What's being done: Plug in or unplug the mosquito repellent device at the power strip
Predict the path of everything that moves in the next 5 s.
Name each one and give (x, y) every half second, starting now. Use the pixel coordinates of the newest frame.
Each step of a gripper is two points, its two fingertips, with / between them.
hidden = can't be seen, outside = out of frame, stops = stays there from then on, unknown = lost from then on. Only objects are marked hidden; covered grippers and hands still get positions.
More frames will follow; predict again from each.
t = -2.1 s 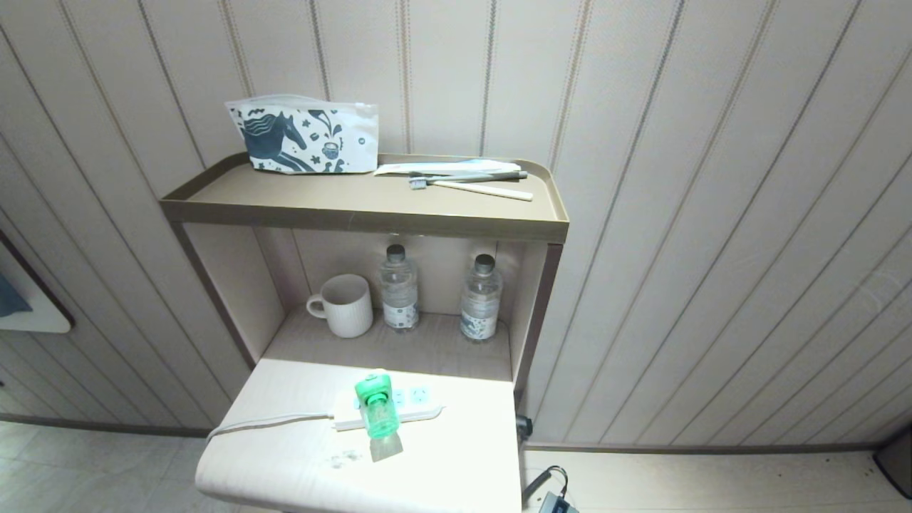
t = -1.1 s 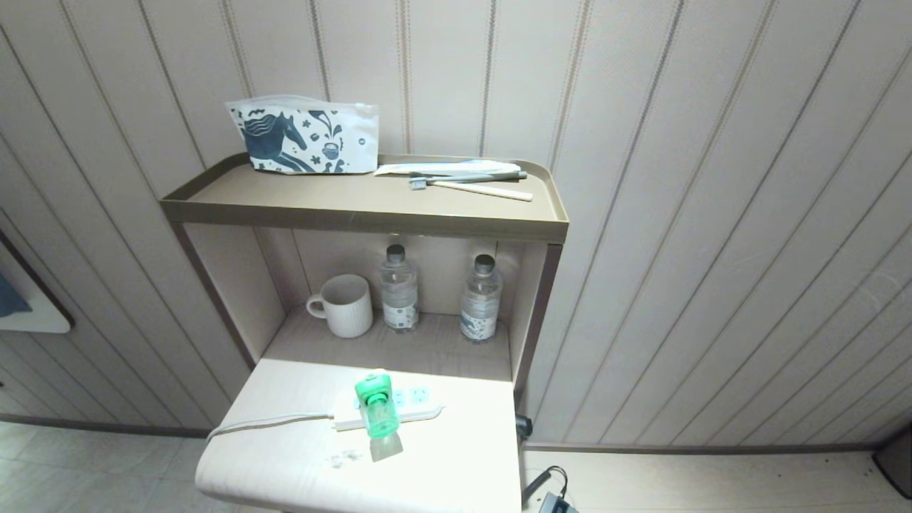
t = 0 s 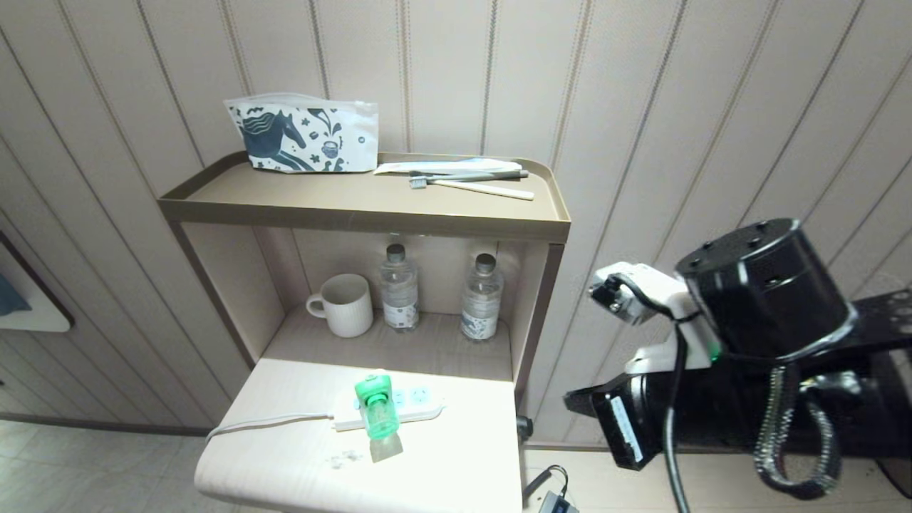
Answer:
robot's left gripper: outside outside (100, 405)/(102, 405) (280, 415)/(281, 415) (317, 423)/(319, 422) (329, 387)/(349, 379) (323, 394)/(375, 371) (341, 403)/(403, 376) (348, 401)/(412, 374) (349, 402)/(407, 377) (362, 398)/(395, 384)
robot's right gripper: (564, 405)/(566, 404) (517, 427)/(519, 425) (503, 429)/(505, 427) (480, 412)/(482, 411) (459, 411)/(461, 410) (457, 420)/(459, 419) (453, 414)/(455, 413) (457, 400)/(459, 400) stops

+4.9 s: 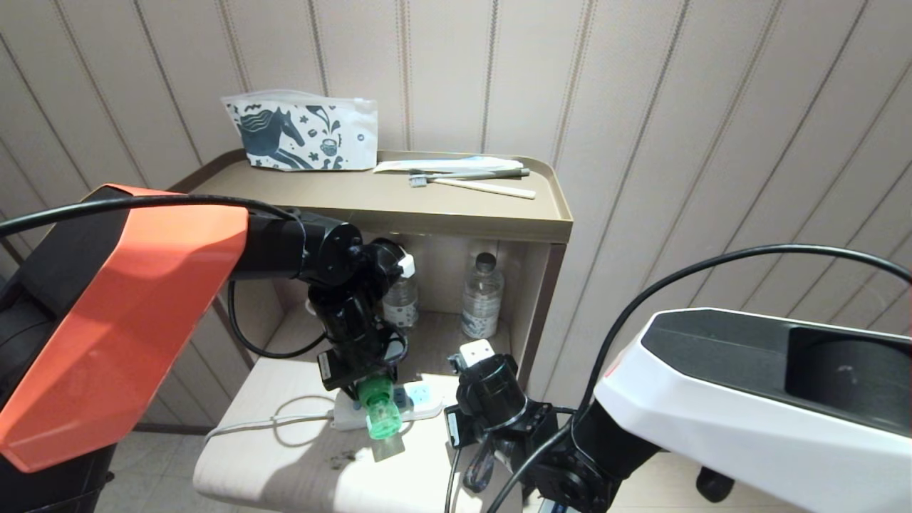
green and white mosquito repellent device: (379, 403) (378, 405) (376, 403) (376, 403) (376, 399) (374, 391) (376, 392) (389, 408) (388, 392) (385, 384) (390, 390)
white power strip: (388, 406) (386, 406) (385, 406) (385, 406) (384, 404) (381, 396) (382, 397) (391, 403) (397, 393) stops
robot's left gripper: (362, 396)/(396, 382) (354, 399)/(387, 385) (354, 397)/(387, 383) (355, 396)/(388, 382) (357, 394)/(390, 381) (357, 381)/(390, 367) (362, 382)/(395, 368) (384, 407)/(418, 397) (377, 384)/(410, 373) (370, 371)/(402, 359) (385, 384)/(417, 374)
robot's right gripper: (460, 404)/(462, 403) (452, 395)/(453, 395) (440, 392)/(442, 391) (433, 392)/(435, 392) (429, 401)/(431, 400) (433, 409)/(435, 408) (434, 410)/(436, 410) (435, 414)/(437, 413) stops

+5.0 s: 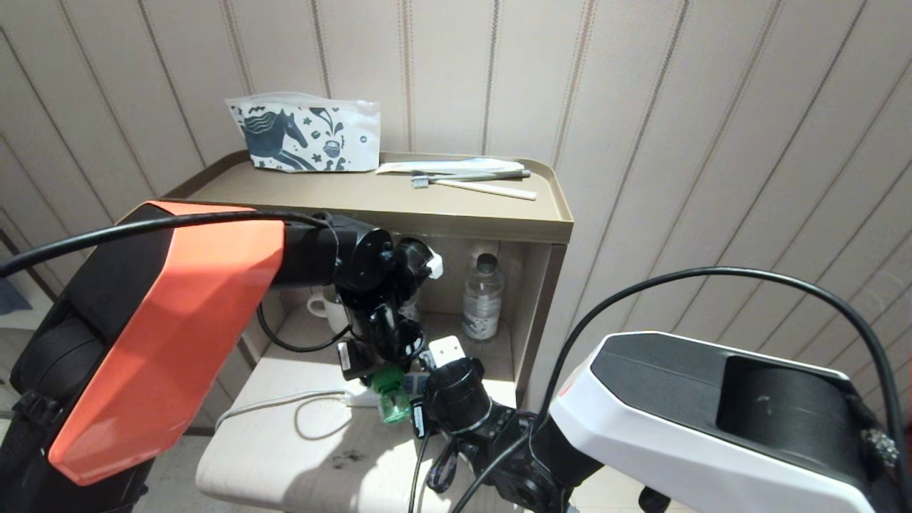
green and white mosquito repellent device: (390, 390) (393, 394) (393, 403) (393, 407) (394, 405) (394, 401) (395, 397) (393, 390) (392, 385) (384, 394) (366, 408)
robot's left gripper: (385, 384)/(417, 374) (387, 385)/(420, 375) (383, 396)/(416, 385) (381, 405)/(414, 395) (383, 398)/(416, 387) (384, 396)/(417, 386) (384, 390)/(416, 380) (384, 375)/(416, 364) (382, 371)/(414, 359) (369, 378)/(403, 366) (348, 394)/(385, 381)

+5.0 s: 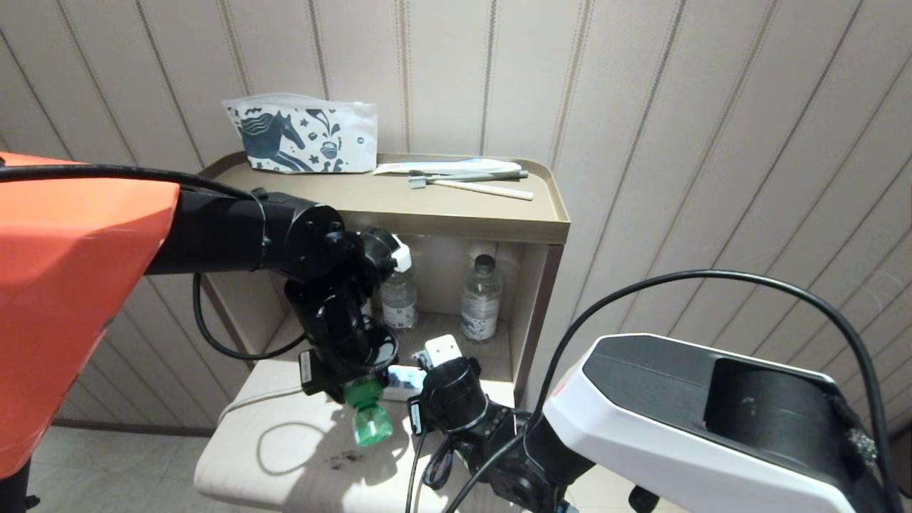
green and white mosquito repellent device: (366, 408) (337, 444) (283, 483) (181, 466) (72, 440) (62, 436) (87, 453) (100, 448) (109, 437) (97, 411) (84, 364)
white power strip: (403, 383) (403, 383) (406, 402) (406, 405) (406, 405) (406, 405) (406, 405) (406, 405) (406, 405) (404, 387) (400, 359)
robot's left gripper: (348, 394)/(385, 381) (319, 428)/(360, 415) (266, 469)/(313, 452) (128, 460)/(182, 446) (4, 424)/(68, 409) (4, 436)/(66, 419) (39, 452)/(97, 440) (57, 446)/(112, 439) (66, 431)/(121, 425) (56, 404)/(111, 397) (30, 371)/(92, 365)
robot's right gripper: (434, 416)/(435, 415) (434, 416)/(436, 416) (438, 410)/(440, 409) (471, 369)/(473, 369) (591, 322)/(594, 322) outside outside outside outside stops

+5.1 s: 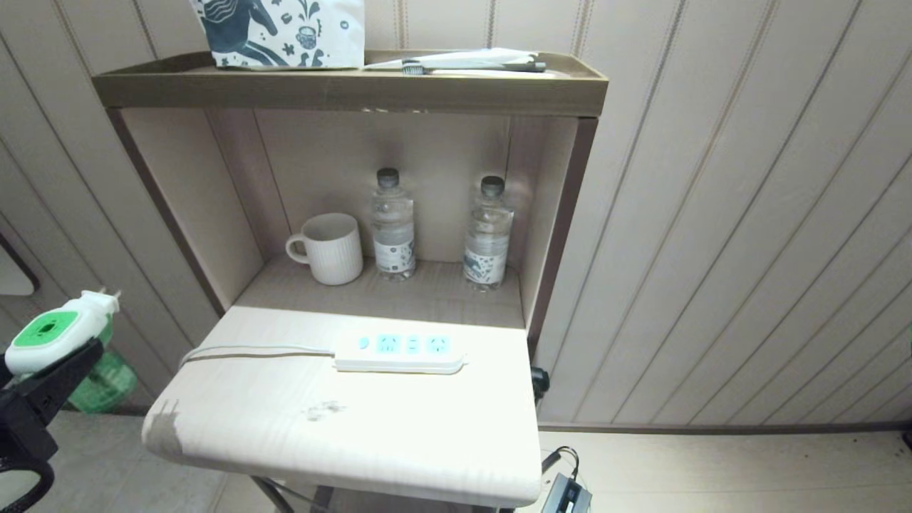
green and white mosquito repellent device: (81, 351) (115, 298) (149, 245) (214, 241) (242, 247) stops
white power strip: (399, 351) (396, 324) (392, 297) stops
robot's left gripper: (31, 350)/(94, 346) (69, 306)/(126, 298) (104, 233)/(158, 224) (185, 230)/(231, 223) (219, 237)/(261, 231) (221, 241)/(268, 234) (199, 229)/(270, 218) (141, 212)/(208, 202) outside outside outside

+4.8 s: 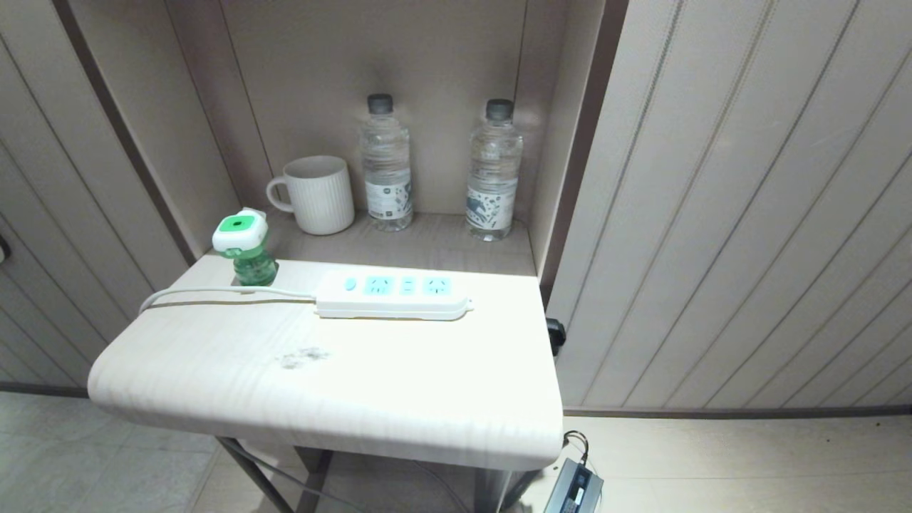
robot's left gripper: outside outside outside outside outside outside (9, 262)/(11, 263) (171, 232)/(201, 231) (191, 210)/(265, 207) (195, 204)/(279, 200) (211, 214)/(295, 210)

